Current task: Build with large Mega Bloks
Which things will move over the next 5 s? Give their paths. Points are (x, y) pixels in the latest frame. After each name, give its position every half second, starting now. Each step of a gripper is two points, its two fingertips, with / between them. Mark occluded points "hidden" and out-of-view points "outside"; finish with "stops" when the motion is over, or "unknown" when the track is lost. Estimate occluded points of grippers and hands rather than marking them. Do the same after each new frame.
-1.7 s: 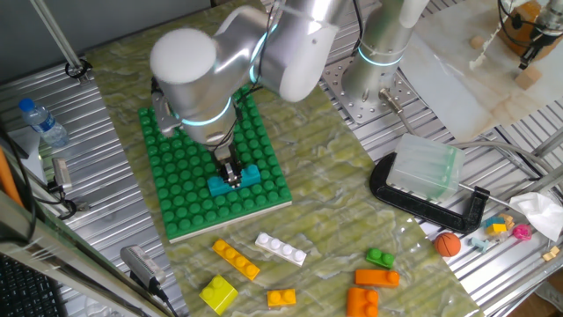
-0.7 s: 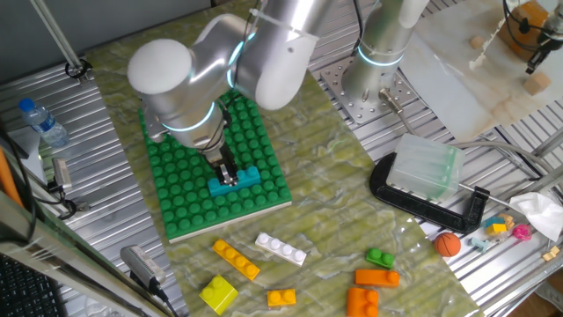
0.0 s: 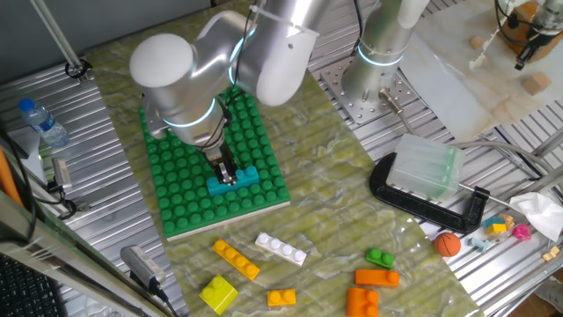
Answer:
wooden cube: (537, 84) (537, 84) (537, 84) (537, 84) (540, 83) (547, 79) (549, 77) (549, 77) (549, 77) (552, 76) (555, 73)
gripper: (233, 180)/(231, 173) (234, 180)/(231, 174) (236, 175)/(234, 168) (237, 179)/(232, 166) (240, 175)/(236, 165) (247, 169)/(247, 169) (250, 171)/(250, 171) (249, 171)/(249, 171) (245, 168)/(245, 168) (238, 167)/(238, 167) (230, 176)/(230, 176)

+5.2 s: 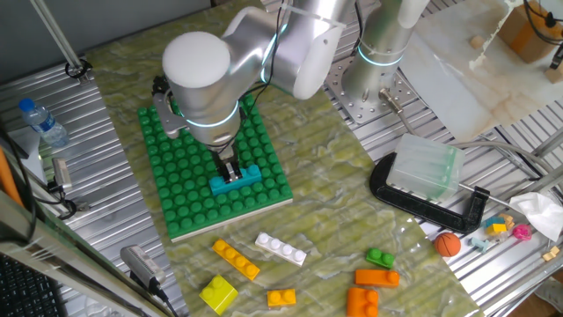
gripper: (230, 175)/(230, 175) (227, 176)/(227, 176) (230, 175)/(230, 175) (235, 174)/(235, 174) (243, 189)/(243, 189) (255, 208)/(255, 208) (266, 216)/(266, 216) stops

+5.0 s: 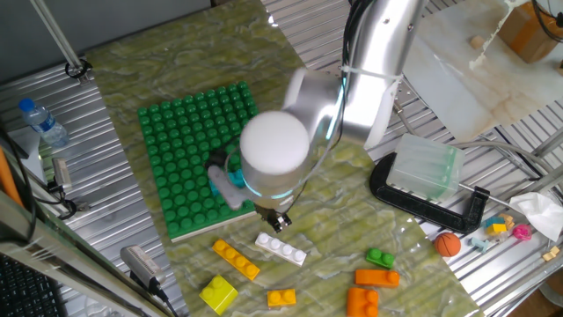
white four-stud block: (281, 249) (281, 249) (281, 249) (281, 249) (280, 249) (280, 251) (282, 258) (286, 268) stops
gripper: (268, 218)/(268, 218) (271, 217)/(270, 216) (276, 232)/(273, 225) (273, 229)/(273, 229) (270, 233)/(270, 233) (269, 240)/(269, 240) (276, 247)/(276, 247) (281, 257)/(281, 257) (285, 254)/(285, 254) (290, 263)/(287, 256) (292, 272)/(287, 257)

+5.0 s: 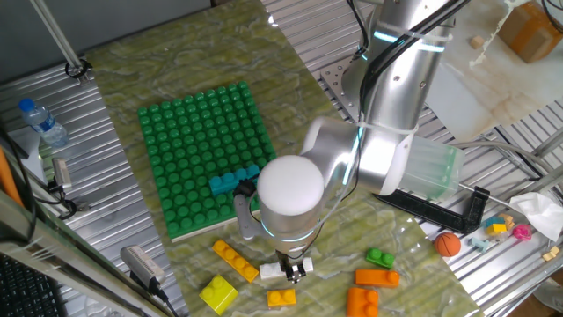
white four-stud block: (286, 268) (286, 268) (285, 267) (285, 266) (283, 262) (283, 254) (279, 233) (265, 197) (260, 189) (252, 181) (243, 173)
gripper: (292, 272)/(287, 257) (291, 273)/(286, 258) (291, 271)/(286, 256) (290, 270)/(286, 259) (287, 269)/(284, 258) (286, 258)/(283, 247) (285, 236)/(281, 225) (270, 200)/(267, 190) (267, 194)/(263, 184) (267, 193)/(264, 183) (254, 180)/(250, 170)

